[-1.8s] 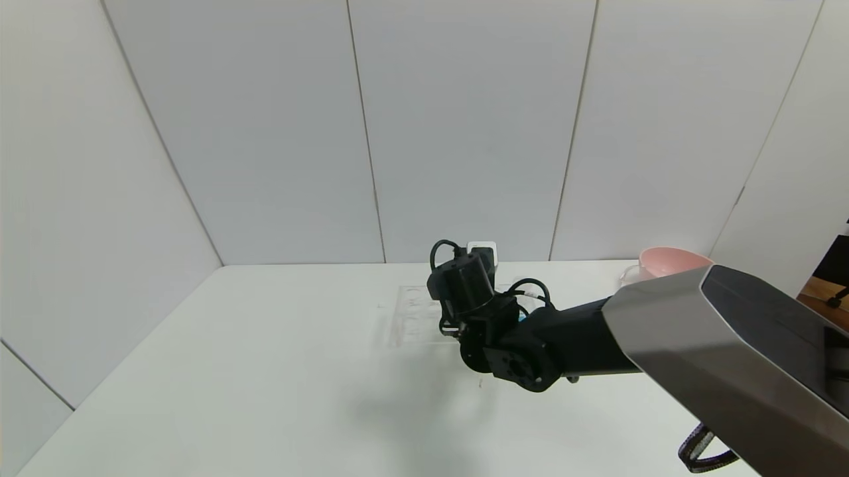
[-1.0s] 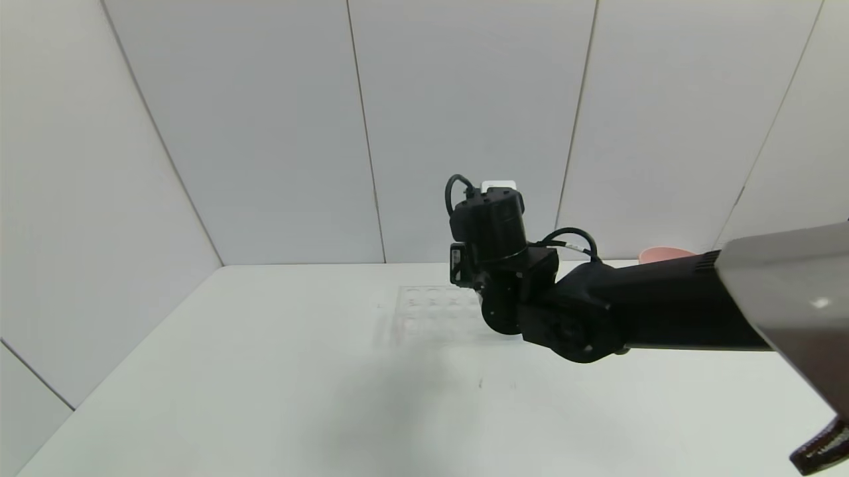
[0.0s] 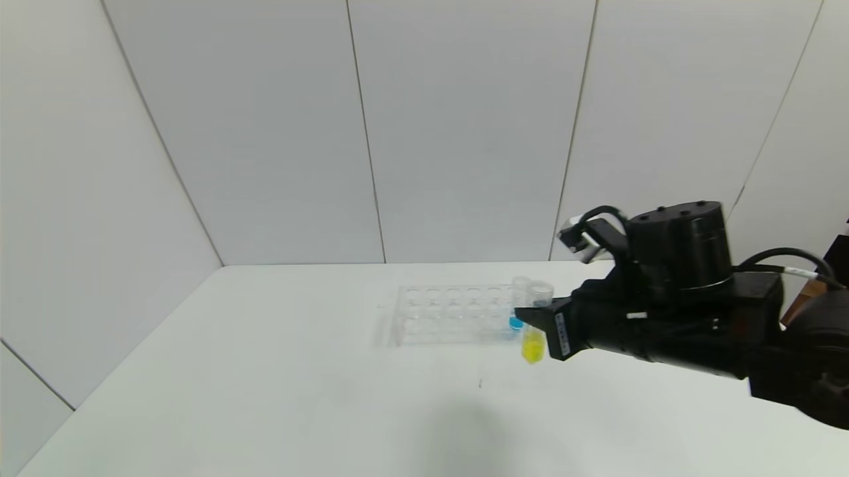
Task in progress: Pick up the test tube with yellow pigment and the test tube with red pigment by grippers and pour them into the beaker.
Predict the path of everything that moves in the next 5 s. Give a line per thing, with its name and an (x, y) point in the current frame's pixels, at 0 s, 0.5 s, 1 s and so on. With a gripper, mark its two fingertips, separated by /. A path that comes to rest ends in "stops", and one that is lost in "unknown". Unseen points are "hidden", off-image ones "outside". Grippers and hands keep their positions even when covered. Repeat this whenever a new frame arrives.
test tube with yellow pigment: (536, 322) (620, 299) (704, 276) (744, 261) (744, 265) (728, 264) (698, 256) (690, 255) (691, 254) stops
robot's right gripper: (498, 284)/(512, 278) (615, 251)/(623, 244) (692, 228)/(698, 223) (720, 224)/(726, 217) (712, 238)/(717, 228) (692, 238)/(695, 227) (664, 229)/(668, 218) (656, 230)/(660, 218) (658, 229)/(661, 217) (666, 229)/(670, 217) (660, 227)/(663, 214)

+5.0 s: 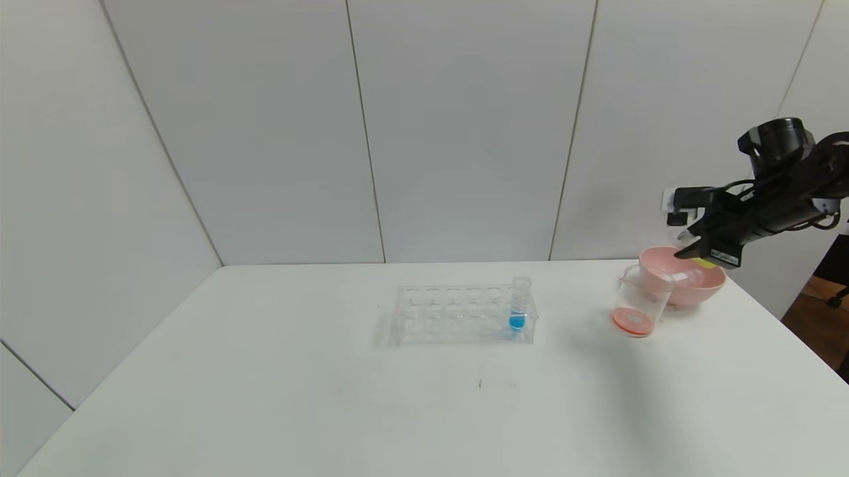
robot's right gripper: (660, 227)/(663, 214) (666, 228)/(665, 213) (662, 227)/(660, 212) (656, 227)/(654, 212) (656, 229)/(653, 215) (659, 243)/(655, 229) (662, 246)/(659, 232) (666, 250)/(662, 236) (669, 255)/(664, 240) (673, 253)/(668, 238) (678, 249)/(674, 234)

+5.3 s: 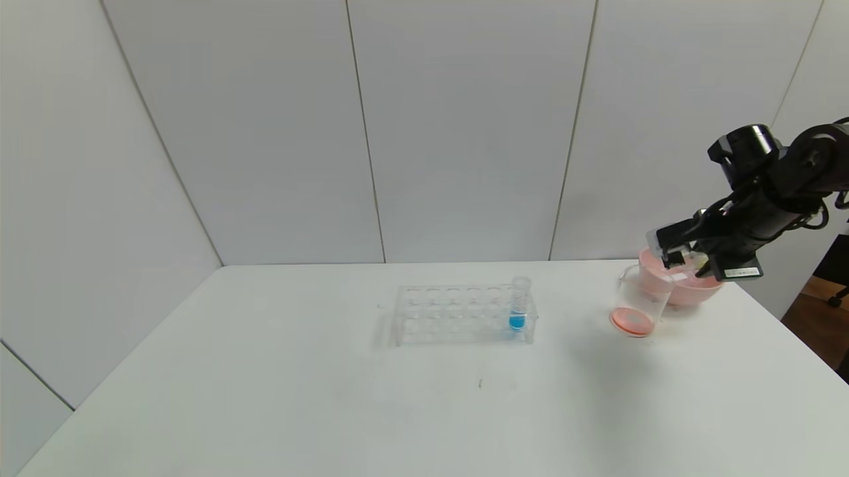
test tube with yellow pigment: (691, 260) (691, 259) (691, 259) (691, 258) (691, 256) (691, 253) (691, 253) (687, 250) (678, 231) (696, 194) (740, 166)
robot's right gripper: (678, 246)/(673, 232) (682, 242)/(678, 227) (683, 242)/(678, 227) (681, 241)/(676, 226) (683, 240)/(677, 225) (683, 237)/(677, 222) (686, 236)/(681, 221) (667, 236)/(662, 222) (645, 213)/(648, 199) (656, 162)/(664, 155) (714, 119)/(726, 118)

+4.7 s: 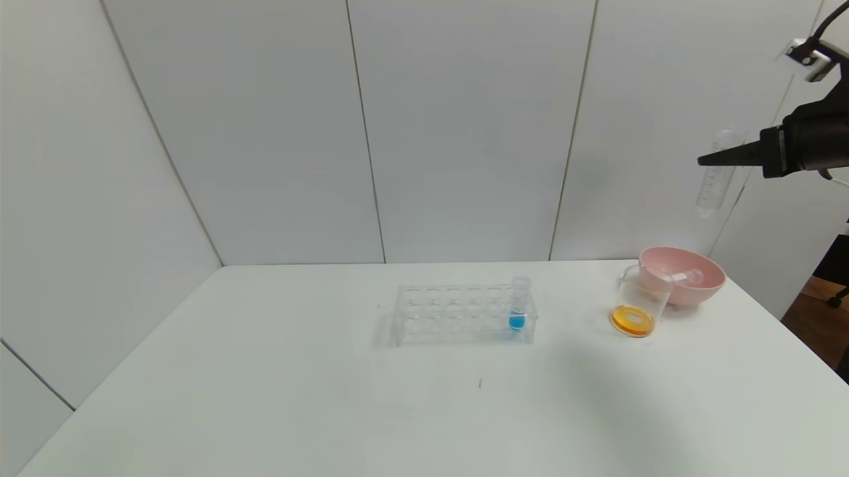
test tube with yellow pigment: (718, 174) (756, 163) (731, 196) (709, 225) (694, 244) (689, 250) (675, 273) stops
robot's right gripper: (683, 136)/(694, 133) (730, 119)/(744, 118) (706, 157)/(721, 157) (685, 188)/(699, 188) (673, 211)/(686, 211) (671, 214)/(683, 215) (662, 210)/(694, 212) (662, 200)/(704, 202) (635, 184)/(685, 184) (710, 143)/(779, 143) outside

